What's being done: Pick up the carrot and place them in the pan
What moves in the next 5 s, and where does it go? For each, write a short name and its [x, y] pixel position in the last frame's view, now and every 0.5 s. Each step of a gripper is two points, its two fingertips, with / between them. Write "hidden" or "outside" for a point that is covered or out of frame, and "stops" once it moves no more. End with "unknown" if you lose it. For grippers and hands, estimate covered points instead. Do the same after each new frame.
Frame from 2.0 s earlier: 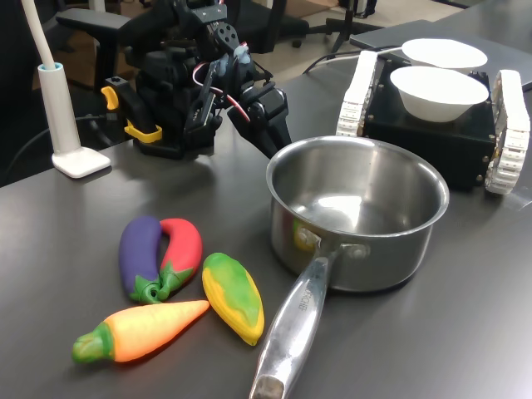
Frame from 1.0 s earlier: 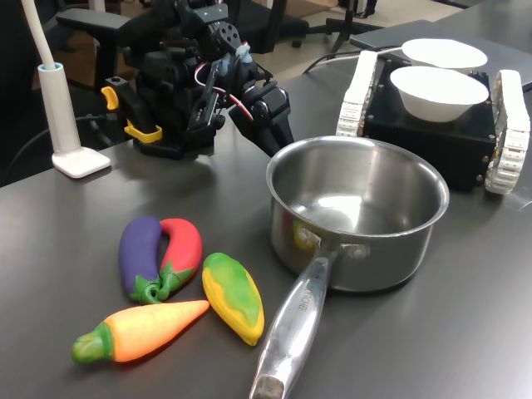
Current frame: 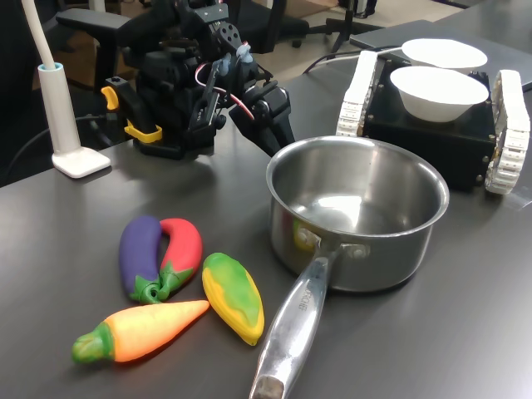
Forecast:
black robot gripper: [291, 167]/[296, 165] [287, 169]/[292, 166] [281, 162]/[286, 159] [274, 145]/[279, 142] [273, 124]/[277, 122] [263, 101]/[267, 99] [239, 105]/[244, 104] [206, 128]/[211, 128] [176, 154]/[181, 155] [156, 195]/[168, 195] [124, 233]/[148, 236]

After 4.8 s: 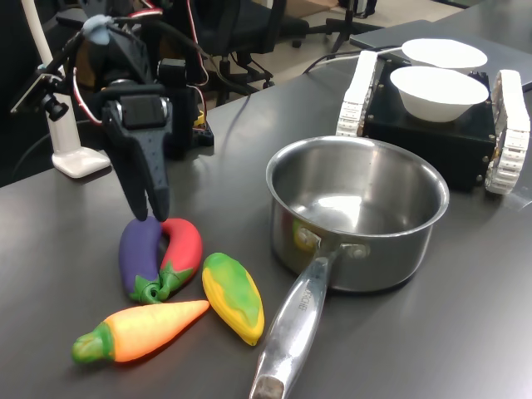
orange toy carrot: [138, 332] [138, 332] [138, 332] [138, 332] [138, 332] [137, 331] [135, 324] [132, 318] [110, 287] [95, 231] [101, 163]
black robot gripper: [141, 219]/[162, 219] [98, 254]/[127, 260] [108, 279]/[139, 288] [118, 303]/[151, 316] [126, 321]/[160, 338] [129, 321]/[157, 341] [134, 318]/[149, 332] [135, 312]/[142, 323] [114, 284]/[117, 294] [100, 230]/[100, 238] [106, 162]/[106, 168]

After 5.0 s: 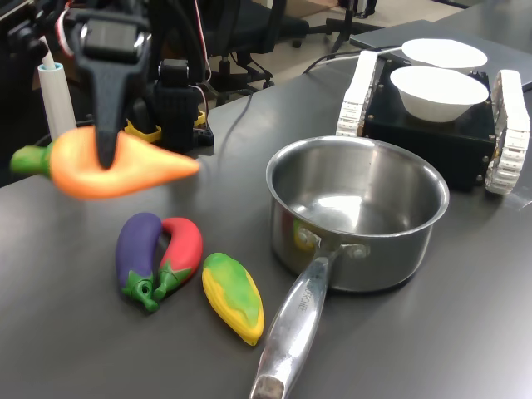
orange toy carrot: [101, 163] [188, 103] [273, 83] [319, 92] [340, 111] [350, 139] [362, 139] [372, 212] [359, 227] stops
black robot gripper: [106, 162]/[106, 168] [190, 101]/[194, 105] [273, 81]/[278, 82] [320, 90]/[326, 90] [342, 108]/[348, 108] [352, 138]/[359, 137] [355, 145]/[378, 132] [359, 151]/[390, 119] [361, 143]/[406, 74] [360, 116]/[384, 76] [349, 98]/[354, 86]

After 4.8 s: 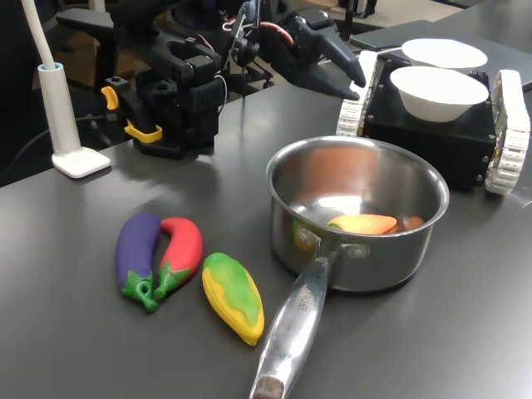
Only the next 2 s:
black robot gripper: [358, 98]/[364, 85] [334, 97]/[339, 88] [310, 97]/[313, 91] [294, 125]/[298, 121] [280, 160]/[285, 157]

